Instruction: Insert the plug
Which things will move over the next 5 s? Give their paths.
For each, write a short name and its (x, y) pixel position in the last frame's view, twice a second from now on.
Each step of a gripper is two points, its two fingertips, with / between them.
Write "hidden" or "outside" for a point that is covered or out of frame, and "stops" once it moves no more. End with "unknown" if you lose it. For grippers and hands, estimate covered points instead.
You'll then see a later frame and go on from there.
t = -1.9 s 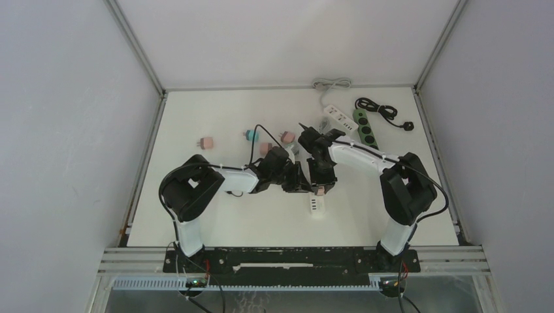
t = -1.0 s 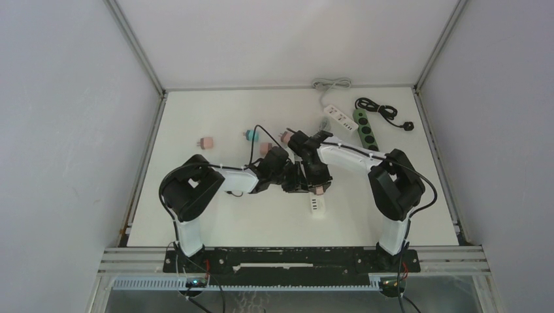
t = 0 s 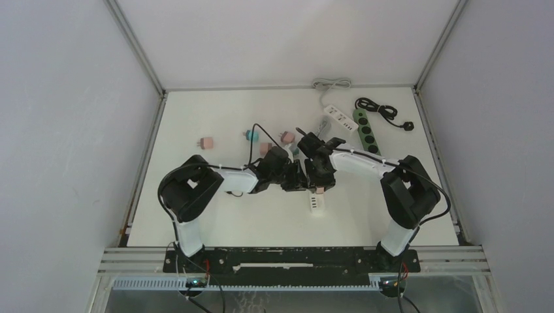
white power strip with yellow plug: (316, 193) (316, 193) (316, 193) (316, 193) (314, 185) (309, 162) (301, 136) (298, 128) stops
pink plug: (319, 188) (319, 188) hidden hidden hidden hidden hidden hidden (301, 120) stops
robot's left gripper: (307, 188)/(312, 187) (289, 183)/(303, 181) (239, 174)/(262, 169) (198, 158)/(226, 157) (181, 162)/(210, 159) (173, 161)/(202, 155) (174, 160)/(203, 155) (175, 160)/(203, 155) stops
robot's right gripper: (313, 191)/(323, 189) (305, 186)/(323, 183) (309, 196)/(330, 194) (306, 197)/(326, 195) (312, 189)/(325, 187) (307, 164)/(319, 161) (296, 135)/(307, 131) (296, 133)/(315, 125) (312, 108)/(334, 100) (332, 110)/(353, 105) (328, 116)/(347, 111)

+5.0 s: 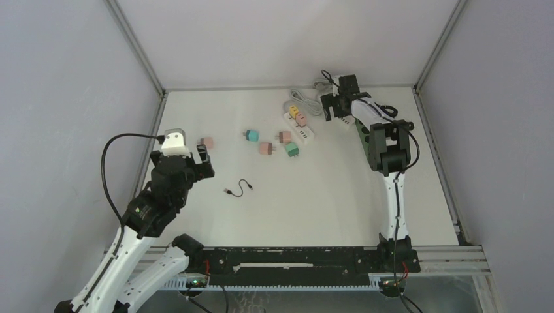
white power strip: (338, 113) (336, 119) (336, 138) (335, 159) (326, 182) (322, 191) stops
robot's left gripper: (179, 160)/(207, 156) (178, 160)/(206, 156) (174, 160)/(203, 155) (172, 160)/(201, 155) (179, 161)/(207, 157) (204, 170)/(229, 167) (223, 174)/(246, 170) (215, 169)/(237, 159) (200, 159)/(218, 143) (199, 149)/(213, 134) (200, 149)/(211, 137)
robot's right gripper: (328, 117)/(347, 112) (331, 122)/(342, 120) (334, 133)/(346, 131) (328, 159)/(341, 158) (319, 185)/(332, 184) (316, 192)/(330, 190) (310, 193)/(332, 189) (326, 177)/(351, 174) (340, 172)/(363, 173) stops

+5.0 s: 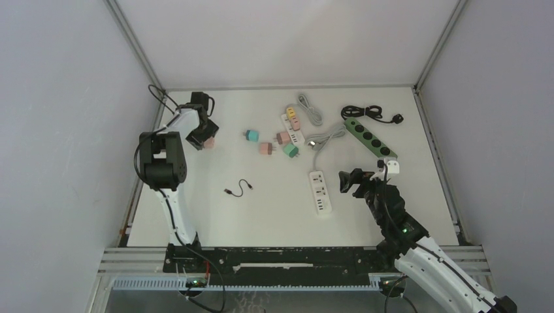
pink plug: (208, 143) (206, 144) (213, 147) (221, 151) (234, 156) (263, 165) (281, 169) (289, 167) (293, 166) hidden hidden
robot's left gripper: (200, 149)/(211, 137) (200, 150)/(210, 140) (199, 149)/(207, 141) (205, 155)/(212, 148) (233, 160)/(241, 155) (262, 168)/(269, 162) (280, 171)/(286, 164) (288, 169)/(293, 161) (292, 170)/(296, 162) stops
robot's right gripper: (341, 172)/(363, 173) (342, 171)/(364, 172) (342, 171)/(364, 172) (339, 174)/(360, 174) (333, 178)/(353, 176) (317, 184)/(337, 180) (301, 179)/(320, 175) (287, 169)/(304, 164) (286, 167)/(301, 163) (289, 163)/(298, 161) (290, 164)/(297, 163)

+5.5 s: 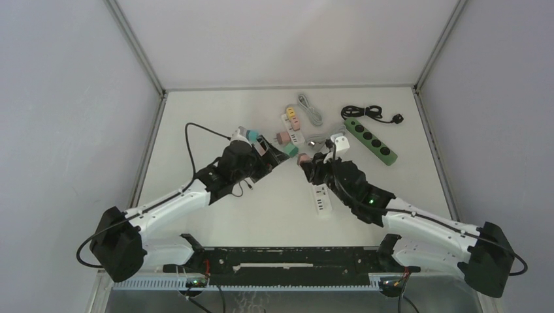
pink plug: (304, 160) (317, 162) (329, 168) (329, 172) (327, 175) (325, 176) (325, 176) (324, 175) (324, 174) (325, 174) (330, 177)
robot's left gripper: (271, 169)/(287, 156) (266, 167)/(286, 162) (282, 172)/(300, 169) (298, 180)/(310, 177) (307, 185)/(315, 182) (311, 186)/(317, 184) (311, 186)/(317, 184) (312, 186)/(317, 184) (312, 186)/(317, 184) (313, 186)/(318, 184) (307, 185)/(314, 183)
robot's right gripper: (303, 161)/(309, 159) (322, 158)/(330, 157) (329, 164)/(336, 163) (326, 170)/(333, 168) (324, 172)/(330, 170) (322, 174)/(328, 172) (321, 173)/(327, 172) (321, 173)/(327, 172) (317, 172)/(323, 170) (321, 175)/(327, 173) (326, 172)/(332, 170)

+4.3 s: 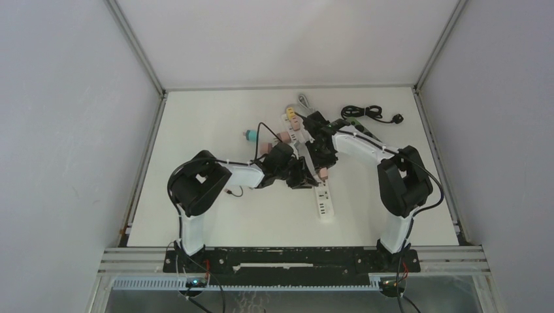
white power strip: (323, 199) (325, 200) (326, 201) (326, 201) (326, 201) (327, 201) (329, 201) (330, 201) (329, 200) (318, 196) (309, 192)
robot's left gripper: (313, 186)/(317, 184) (312, 185)/(317, 183) (300, 183)/(311, 181) (297, 185)/(309, 184) (311, 194)/(321, 191) (318, 196)/(324, 194) (320, 196)/(325, 194) (320, 196)/(325, 194) (321, 195)/(325, 193) (305, 187)/(309, 184) (299, 182)/(303, 180)
robot's right gripper: (319, 172)/(325, 170) (327, 178)/(333, 176) (326, 171)/(333, 170) (324, 175)/(330, 174) (326, 175)/(332, 174) (327, 173)/(333, 172) (325, 174)/(332, 173) (327, 176)/(334, 175) (325, 176)/(331, 175) (309, 171)/(315, 170) (303, 168)/(309, 166)

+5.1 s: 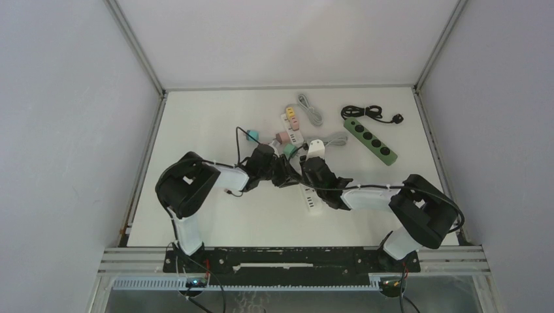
robot's left gripper: (299, 182)/(303, 180) (300, 183)/(304, 181) (300, 184)/(303, 182) (299, 183)/(303, 182) (299, 184)/(302, 182) (298, 184)/(302, 183) (299, 184)/(302, 183) (299, 186)/(302, 185) (290, 188)/(297, 185) (260, 178)/(275, 173) (245, 155)/(265, 148)
robot's right gripper: (303, 168)/(309, 166) (304, 170)/(310, 168) (305, 173)/(311, 171) (305, 172)/(312, 171) (306, 175)/(313, 174) (308, 176)/(314, 176) (306, 177)/(312, 176) (305, 187)/(318, 184) (305, 175)/(325, 173) (328, 170)/(354, 170) (345, 170)/(370, 173)

